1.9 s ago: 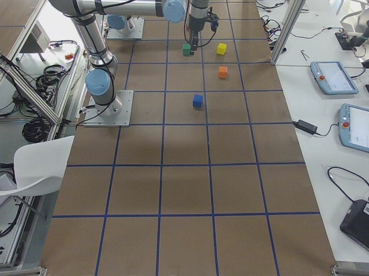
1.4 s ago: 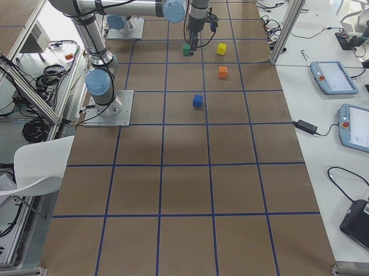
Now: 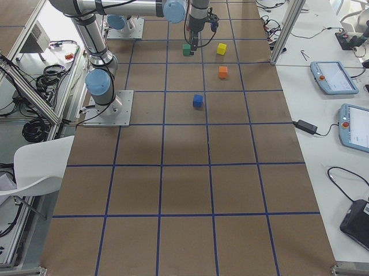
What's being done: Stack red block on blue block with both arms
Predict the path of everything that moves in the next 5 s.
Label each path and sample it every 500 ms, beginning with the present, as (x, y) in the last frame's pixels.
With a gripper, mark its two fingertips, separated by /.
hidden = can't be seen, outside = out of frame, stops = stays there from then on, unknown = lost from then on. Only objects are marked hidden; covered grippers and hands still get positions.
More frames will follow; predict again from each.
robot's left gripper: outside/(194, 2) outside/(194, 2) outside/(194, 2) outside/(194, 2) outside/(194, 3) outside/(194, 3) (192, 6)/(191, 13) (189, 13)/(187, 20) (188, 18)/(184, 24) (188, 21)/(185, 27) (189, 22)/(187, 25)

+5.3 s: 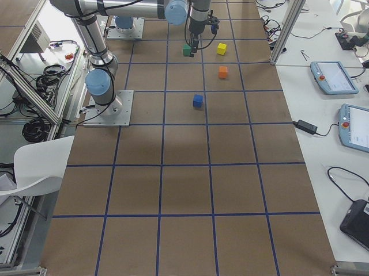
red block: hidden hidden hidden (201, 34) (200, 45) (198, 55) (197, 62) stops
robot's left gripper: (191, 18)/(189, 22) (198, 13)/(197, 17) (200, 18)/(200, 22) (198, 31)/(198, 35) (197, 43)/(197, 47) (195, 52)/(195, 57) (195, 54)/(195, 60) (197, 45)/(197, 53) (200, 24)/(200, 32) (201, 4)/(200, 12) outside/(200, 2)
robot's right gripper: (191, 46)/(192, 57) (191, 46)/(191, 57) (190, 46)/(191, 57) (190, 46)/(191, 57) (190, 46)/(191, 58) (190, 46)/(191, 58) (190, 46)/(191, 58) (191, 46)/(191, 57) (193, 44)/(192, 56) (197, 45)/(196, 56) (199, 44)/(200, 55)

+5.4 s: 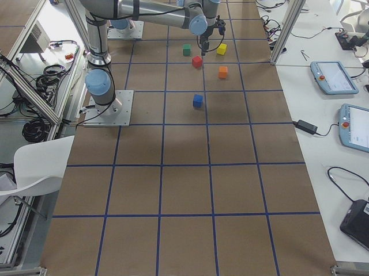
red block: (197, 62) (197, 62) (197, 62) (197, 62) (197, 61) (198, 60) (199, 59) (201, 58) (205, 59) (206, 67) (206, 78)
robot's right gripper: (201, 45)/(203, 56) (200, 48)/(204, 58) (199, 50)/(203, 60) (198, 52)/(203, 62) (196, 55)/(200, 65) (195, 58)/(198, 65) (196, 58)/(199, 64) (200, 54)/(202, 60) (204, 55)/(206, 61) (208, 65)/(208, 72) (207, 75)/(207, 82)

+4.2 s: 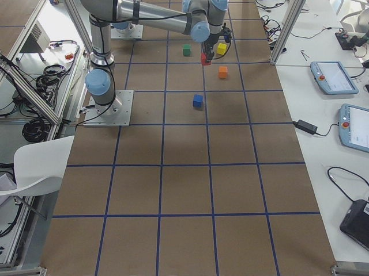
red block: (206, 59) (206, 70) (206, 81) (204, 89) (202, 92) (199, 93) stops
robot's left gripper: outside/(201, 0) outside/(200, 1) outside/(200, 3) outside/(200, 3) outside/(200, 4) outside/(200, 4) outside/(200, 4) outside/(200, 4) outside/(200, 4) outside/(201, 5) (199, 2)/(201, 9)
robot's right gripper: (205, 57)/(207, 64) (208, 69)/(208, 75) (206, 78)/(206, 85) (205, 87)/(204, 94) (204, 90)/(202, 97) (200, 92)/(198, 99) (199, 93)/(198, 99) (200, 91)/(198, 100) (202, 89)/(200, 99) (208, 73)/(206, 84) (207, 50)/(207, 61)

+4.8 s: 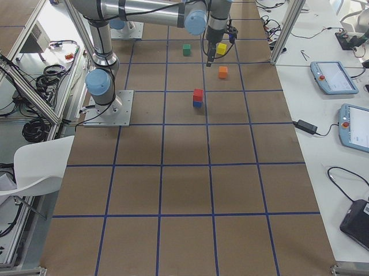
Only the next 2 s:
robot's left gripper: (200, 1)/(201, 8) (199, 2)/(200, 9) outside/(197, 5) outside outside
robot's right gripper: (209, 56)/(209, 67) (204, 43)/(204, 54) (200, 41)/(200, 53) stops

